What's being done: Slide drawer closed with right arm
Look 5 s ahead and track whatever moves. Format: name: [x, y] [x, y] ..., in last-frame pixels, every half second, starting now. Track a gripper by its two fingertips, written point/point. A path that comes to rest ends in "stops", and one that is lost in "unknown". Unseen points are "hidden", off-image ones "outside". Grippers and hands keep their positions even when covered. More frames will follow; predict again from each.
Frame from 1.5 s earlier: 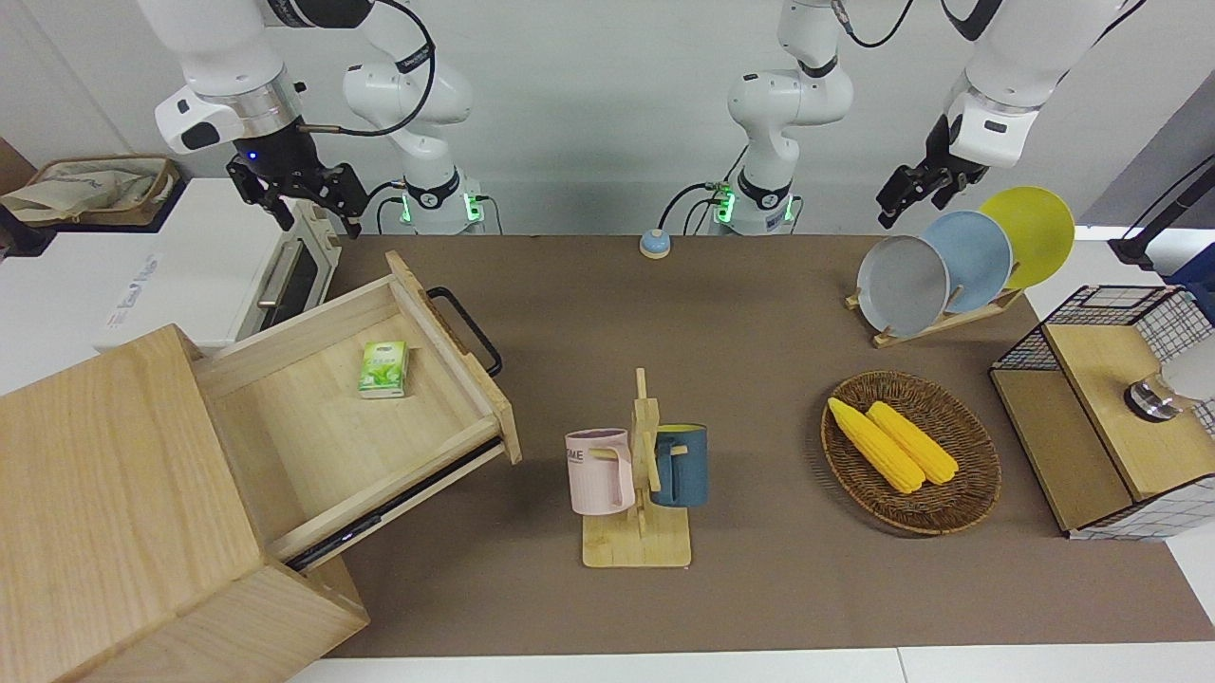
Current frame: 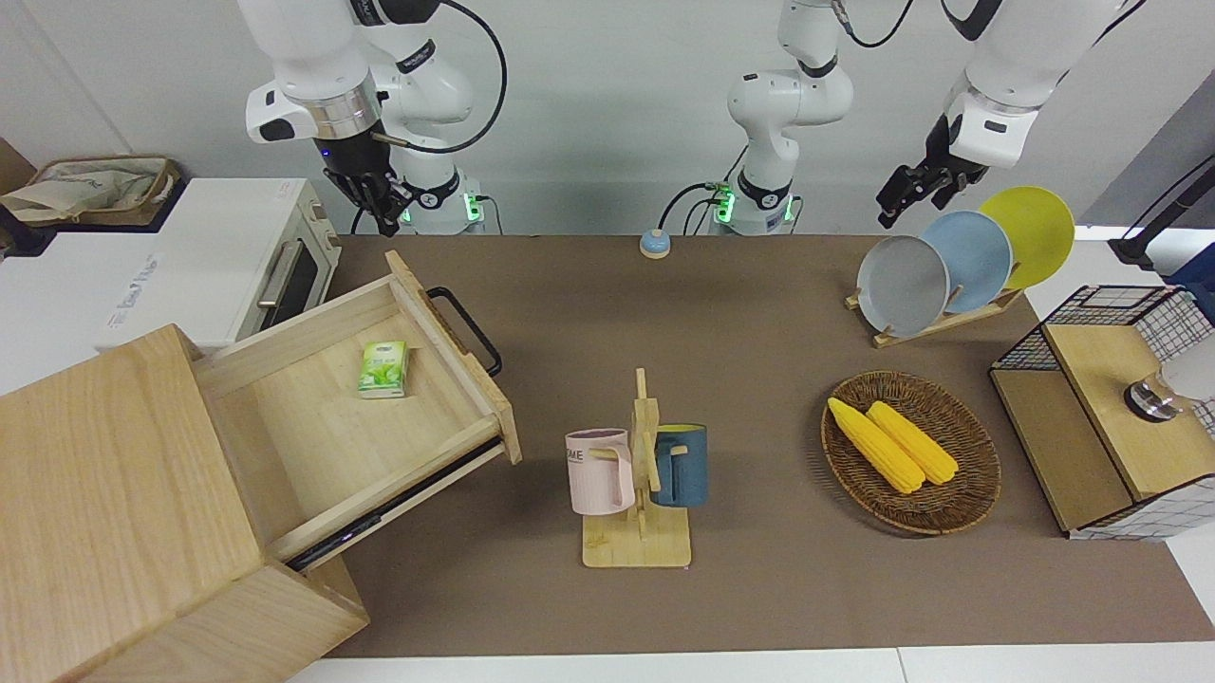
wooden drawer with black handle: [346, 412] [346, 412] [346, 412] [346, 412] [346, 412] [344, 412] [343, 413] [335, 417] [302, 435] [270, 453] [235, 472]
small green packet: [383, 368] [383, 368] [383, 368] [383, 368] [383, 368] [382, 369] [381, 369] [373, 373] [339, 390] [304, 408] [268, 426]
robot's right gripper: [393, 230]/[393, 230] [458, 218]/[459, 218] [499, 225]/[500, 225] [510, 260]/[511, 260] [515, 293]/[516, 293] [503, 322]/[504, 322] [490, 336]/[490, 337] [477, 345]/[478, 345] [462, 358]/[462, 358] [433, 386]/[434, 386] [390, 405]/[391, 405]

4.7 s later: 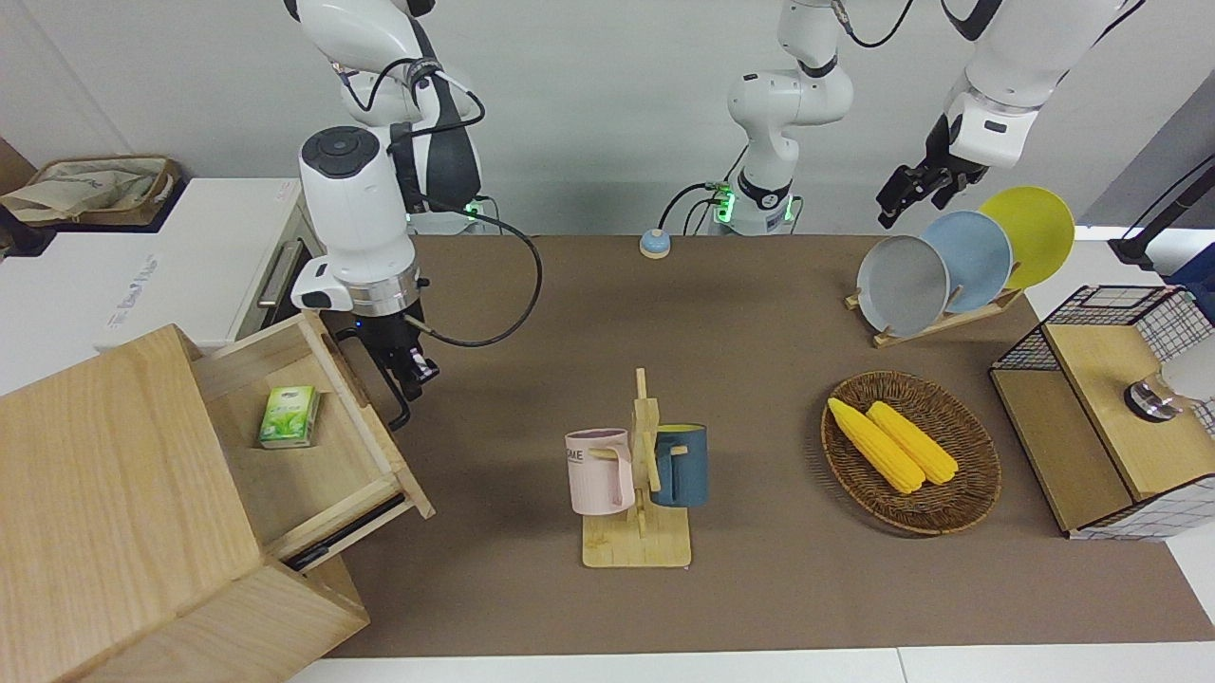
wooden drawer with black handle: [254, 461] [218, 481] [178, 503] [140, 524] stops
small green packet: [289, 415] [250, 436] [215, 452] hidden hidden hidden hidden hidden hidden hidden hidden
robot's right gripper: [412, 395]/[412, 395] [379, 414]/[379, 414] [342, 438]/[343, 438] [305, 458]/[305, 459] [306, 464]/[306, 464] [314, 457]/[315, 457] [354, 408]/[370, 420] [364, 350]/[418, 371] [366, 290]/[428, 300] [315, 255]/[380, 262] [304, 248]/[368, 254]

